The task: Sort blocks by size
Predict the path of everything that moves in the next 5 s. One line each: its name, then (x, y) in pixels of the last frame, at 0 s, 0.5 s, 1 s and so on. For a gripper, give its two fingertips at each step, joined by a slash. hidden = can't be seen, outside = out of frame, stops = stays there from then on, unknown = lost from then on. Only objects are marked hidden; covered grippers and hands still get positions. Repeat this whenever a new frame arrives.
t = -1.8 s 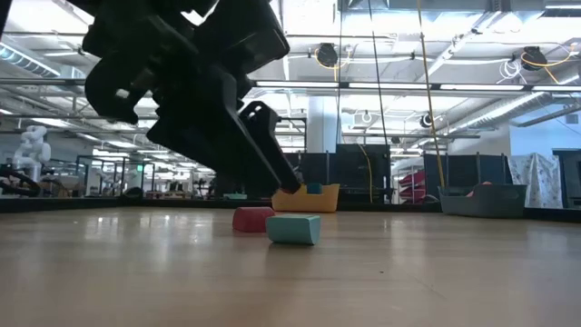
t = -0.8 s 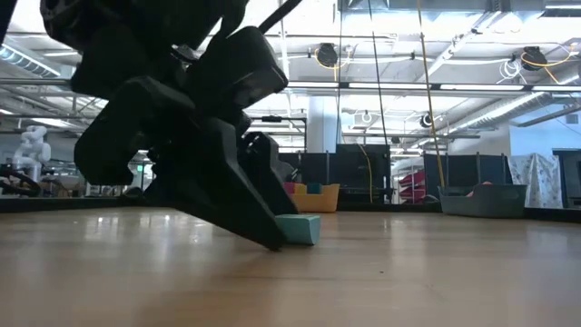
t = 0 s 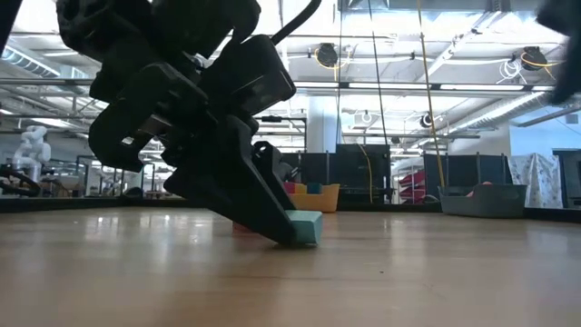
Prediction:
teal block: (297, 227) (301, 223) (334, 192) (366, 140) (374, 116) (377, 99) (380, 74) hidden hidden hidden hidden
robot's left gripper: (301, 238)/(289, 241) (304, 236)/(293, 239) (332, 211)/(333, 203) (371, 153)/(371, 129) (389, 110)/(389, 73) (389, 109)/(389, 69) (389, 118)/(389, 60) (371, 153)/(370, 97) (341, 193)/(346, 159) (321, 215)/(328, 195) (305, 230)/(309, 215)
robot's right gripper: outside/(561, 103) (453, 54)/(426, 66) (428, 60)/(402, 53) (427, 113)/(398, 90) (392, 110)/(371, 83) (384, 103)/(374, 91) (383, 90)/(376, 85) (491, 92)/(480, 88) outside outside outside

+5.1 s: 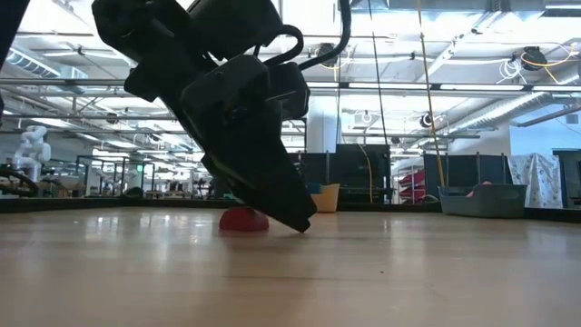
red half-round block: (244, 219) (244, 219) (244, 219) (244, 219) (247, 218) (249, 219) (281, 200) (326, 148) (342, 98) (351, 76) (351, 77)
robot's left gripper: (305, 230)/(309, 215) (306, 229)/(310, 215) (316, 178)/(319, 152) (261, 197)/(254, 204) (252, 210)/(234, 225) (259, 229)/(250, 237) (294, 208)/(294, 208) (339, 157)/(335, 145) (365, 93)/(358, 70) (370, 78)/(362, 54) (372, 72)/(364, 47)
robot's right gripper: outside outside outside outside outside outside outside (579, 24)/(523, 26) (385, 36)/(369, 34) (373, 51)/(356, 47) (370, 54)/(351, 46)

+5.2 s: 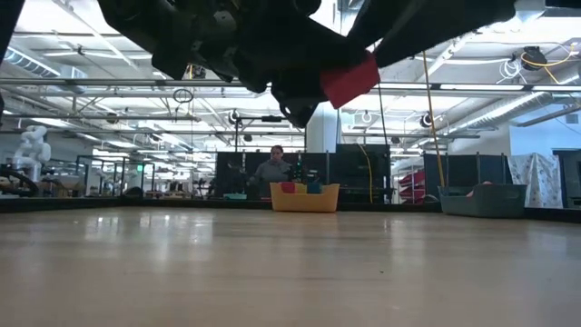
red half-round block: (350, 78) (352, 55) (354, 33) (396, 49) hidden hidden hidden hidden hidden hidden hidden
robot's left gripper: (371, 73)/(363, 48) (379, 48)/(371, 19) (379, 23)/outside (385, 33)/outside (356, 136)/(359, 110) (355, 137)/(359, 110) (355, 136)/(358, 109) (345, 153)/(352, 133) (345, 153)/(352, 133) (340, 160)/(346, 142) (340, 160)/(347, 141)
robot's right gripper: (372, 67)/(349, 56) (374, 65)/(348, 51) (352, 46)/(339, 39) (386, 56)/(372, 55) outside outside outside outside outside outside outside

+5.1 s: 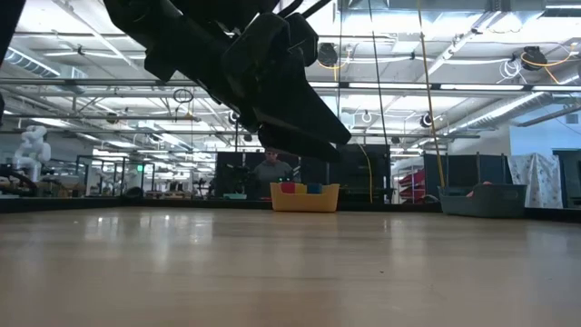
robot's left gripper: (340, 160)/(347, 141) (339, 162)/(345, 143) (339, 162)/(345, 143) (338, 162)/(345, 142) (337, 163)/(346, 149) (335, 167)/(343, 158) (329, 172)/(334, 163) (317, 178)/(324, 172) (315, 178)/(322, 173) (297, 179)/(305, 177) (306, 185)/(309, 177)
robot's right gripper: outside outside outside outside (501, 147)/(501, 147) (451, 168)/(451, 168) (506, 181)/(506, 181) (501, 204)/(501, 204) (481, 203)/(481, 203) (426, 180)/(426, 180) (389, 170)/(389, 170)

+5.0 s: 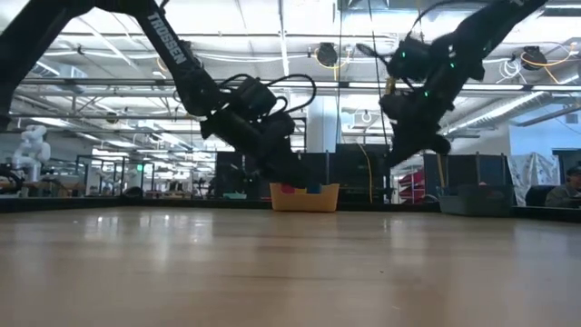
robot's left gripper: (306, 185)/(309, 177) (317, 181)/(321, 169) (328, 115)/(328, 114) (285, 72)/(285, 72) (240, 57)/(240, 57) (202, 63)/(202, 63) (185, 60)/(185, 59) (180, 66)/(180, 65) (175, 69)/(175, 69) (161, 81)/(161, 81) (161, 80)/(161, 80)
robot's right gripper: (389, 170)/(389, 170) (385, 124)/(385, 124) (369, 21)/(369, 21) outside outside outside outside (457, 29)/(457, 29) (448, 62)/(448, 62) (444, 75)/(444, 75) (442, 76)/(442, 76)

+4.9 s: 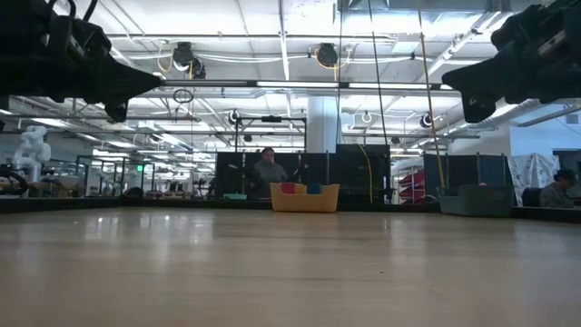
robot's left gripper: (160, 82)/(160, 82) (153, 69)/(153, 69) (143, 64)/(143, 64) (144, 80)/(144, 80) (146, 95)/(146, 95) (149, 86)/(149, 86) (148, 84)/(148, 84) (147, 85)/(147, 85) (148, 82)/(147, 82) stops
robot's right gripper: (444, 78)/(444, 78) (432, 78)/(432, 78) (433, 68)/(433, 68) (434, 85)/(434, 85) (435, 74)/(435, 74) (453, 64)/(453, 64) (459, 82)/(459, 82) stops

